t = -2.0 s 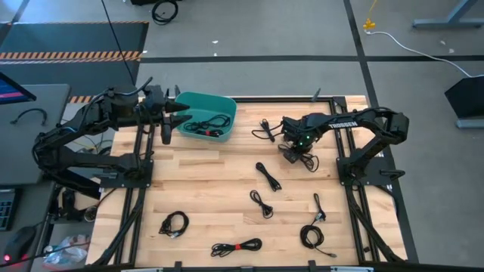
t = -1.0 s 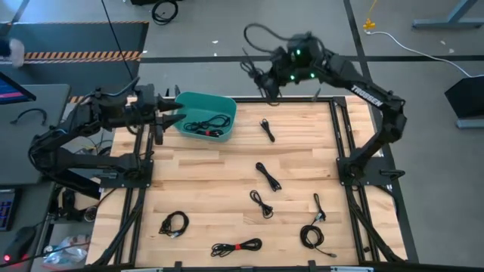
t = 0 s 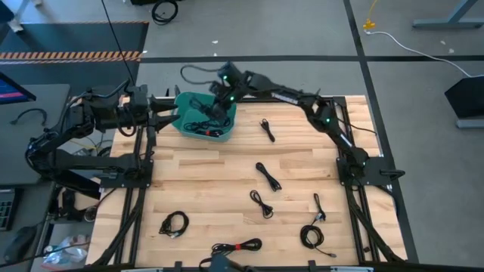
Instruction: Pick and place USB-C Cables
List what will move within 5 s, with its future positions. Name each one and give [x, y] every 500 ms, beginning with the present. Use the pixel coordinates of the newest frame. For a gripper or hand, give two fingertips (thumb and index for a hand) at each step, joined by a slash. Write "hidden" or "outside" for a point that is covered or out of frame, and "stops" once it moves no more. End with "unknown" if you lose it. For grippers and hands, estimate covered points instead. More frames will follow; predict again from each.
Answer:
teal plastic bin: [204, 116] [208, 118] [216, 123] stops
loosely bundled black cable: [208, 112] [209, 124] [217, 133] [221, 136] stops
short folded black cable: [268, 130] [268, 130] [268, 130] [268, 130] [268, 130] [268, 130] [268, 130] [268, 130] [268, 130] [268, 131] [259, 119]
black cable with red strap: [206, 127] [210, 129] [219, 133] [222, 135] stops
robot's right gripper: [206, 115]/[207, 115] [212, 129]/[212, 128] [226, 139]/[226, 138] [224, 141]/[225, 134] [235, 124]/[236, 116] [265, 111]/[270, 105] [273, 130]/[278, 125] [267, 133]/[274, 128] [268, 137]/[275, 132] [270, 142]/[276, 139] [273, 140]/[273, 140]

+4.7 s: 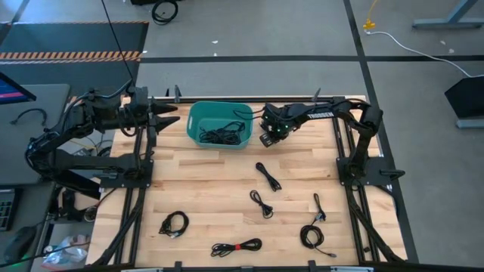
short folded black cable: [268, 131] [254, 111] [236, 108] [225, 125] [229, 129] [227, 118] [230, 122] [231, 131] [234, 131] stops
robot's left gripper: [178, 108]/[180, 118] [178, 108]/[180, 117] [178, 108]/[180, 117] [178, 108]/[180, 118] [178, 109]/[180, 118] [178, 109]/[180, 118] [178, 109]/[180, 118] [178, 109]/[180, 118] [178, 109]/[180, 118] [189, 98]/[194, 107] [212, 108]/[214, 116]
robot's right gripper: [272, 141]/[274, 141] [269, 127]/[269, 126] [236, 109]/[236, 109] [234, 142]/[234, 141] [234, 137]/[234, 136] [237, 122]/[237, 122] [241, 128]/[241, 127] [242, 136]/[242, 133] [241, 133]/[241, 130] [237, 116]/[237, 112] [273, 91]/[270, 84]

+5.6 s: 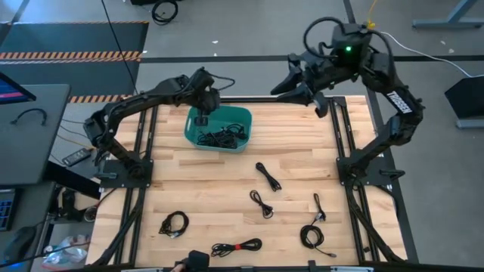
teal plastic bin: [218, 128] [218, 128] [218, 128] [218, 128] [218, 128] [218, 128] [218, 128] [224, 136] [229, 145] [235, 153] [242, 159]
loosely bundled black cable: [219, 139] [219, 139] [219, 139] [219, 139] [219, 139] [219, 139] [219, 139] [224, 148] [230, 156] [235, 165] [241, 171]
short folded black cable: [236, 131] [236, 131] [236, 131] [236, 131] [236, 131] [236, 131] [236, 131] [241, 138] [247, 145] [252, 152] [258, 157]
long folded black cable: [268, 177] [268, 177] [268, 177] [268, 177] [268, 177] [268, 177] [268, 177] [271, 180] [274, 184] [277, 187] [284, 194]
black cable with red strap: [219, 140] [219, 140] [219, 140] [219, 140] [219, 140] [219, 140] [219, 140] [224, 149] [230, 158] [235, 167] [241, 173]
human hand: [181, 270]/[183, 264] [181, 270]/[183, 263] [180, 270]/[184, 261] [180, 267]/[184, 255] [180, 258]/[186, 242] [179, 263]/[184, 249] [178, 267]/[181, 256] outside outside outside outside
robot's left gripper: [215, 102]/[214, 108] [209, 100]/[210, 104] [211, 106]/[211, 110] [218, 100]/[218, 105] [216, 88]/[216, 96] [215, 100]/[215, 107] [215, 106]/[215, 108] [217, 114]/[217, 114] [223, 128]/[223, 128] [228, 136]/[228, 136] [238, 144]/[238, 144]
robot's right gripper: [275, 101]/[272, 94] [265, 104]/[261, 98] [265, 105]/[262, 99] [266, 106]/[262, 100] stops

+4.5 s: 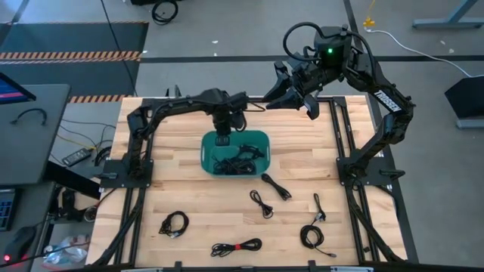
teal plastic bin: [235, 153] [242, 159] [247, 162] [247, 158] stops
loosely bundled black cable: [235, 165] [241, 171] [246, 173] [246, 170] stops
short folded black cable: [252, 152] [258, 157] [262, 158] [261, 155] stops
long folded black cable: [277, 187] [284, 194] [290, 199] stops
black cable with red strap: [235, 167] [241, 173] [246, 176] [247, 173] stops
robot's left gripper: [228, 136]/[228, 136] [238, 144]/[238, 144] [238, 140]/[238, 140] [238, 137]/[238, 143] [235, 133]/[236, 140] [217, 115]/[219, 123] [191, 107]/[194, 116] [187, 112]/[190, 122] stops
robot's right gripper: [267, 108]/[263, 102] [268, 108]/[264, 103] [268, 109]/[264, 103] [270, 110]/[265, 105] [269, 108]/[265, 102] [277, 124]/[277, 119] [288, 153]/[291, 148] [284, 189]/[288, 185] [289, 203]/[297, 196] [292, 208]/[300, 200] [294, 206]/[297, 203]

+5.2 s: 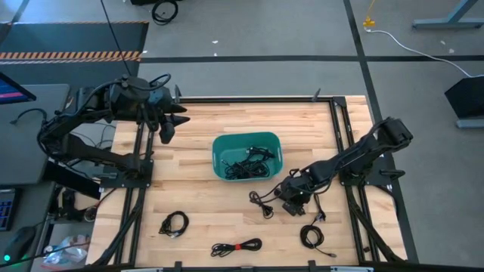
long folded black cable: [290, 201] [266, 193] [259, 152] [256, 161] [250, 149] [254, 145] [258, 150] [258, 153] [253, 156] stops
robot's left gripper: [187, 111]/[190, 119] [187, 111]/[190, 119] [187, 111]/[190, 119] [187, 111]/[190, 119] [187, 110]/[190, 119] [187, 110]/[190, 119] [187, 110]/[190, 119] [187, 110]/[190, 119] [187, 110]/[190, 119] [186, 111]/[190, 119] [169, 140]/[176, 145]
robot's right gripper: [293, 209]/[295, 207] [271, 200]/[272, 198] [263, 160]/[264, 158] [259, 167]/[260, 164] [252, 152]/[252, 149] [261, 146]/[261, 143] [266, 152]/[266, 150] [265, 156]/[265, 153] [261, 157]/[261, 151] [259, 155]/[260, 151] [236, 145]/[236, 140]

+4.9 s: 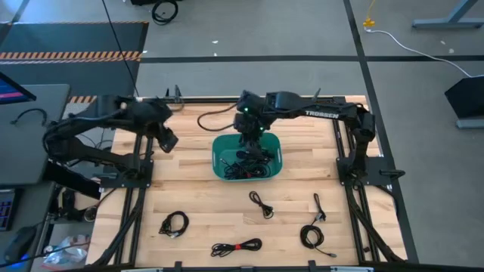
round coiled black cable: [175, 224] [175, 224] [175, 224] [175, 224] [175, 224] [175, 225] [192, 190] [208, 156] [227, 150] [233, 158] [234, 160]
robot's left gripper: [170, 133]/[176, 138] [179, 180]/[185, 185] [164, 205]/[170, 209] [167, 218]/[175, 220] [167, 218]/[174, 220] [171, 220]/[173, 221] [188, 208]/[189, 209] [209, 150]/[210, 152] [231, 137]/[232, 138] [237, 152]/[238, 154] [234, 148]/[235, 150]
robot's right gripper: [240, 148]/[240, 143] [233, 135]/[232, 129] [233, 134]/[232, 129] [233, 133]/[232, 127] [234, 134]/[232, 128] [234, 134]/[233, 129] [242, 120]/[241, 116] [261, 99]/[261, 98] [261, 95]/[261, 95] stops

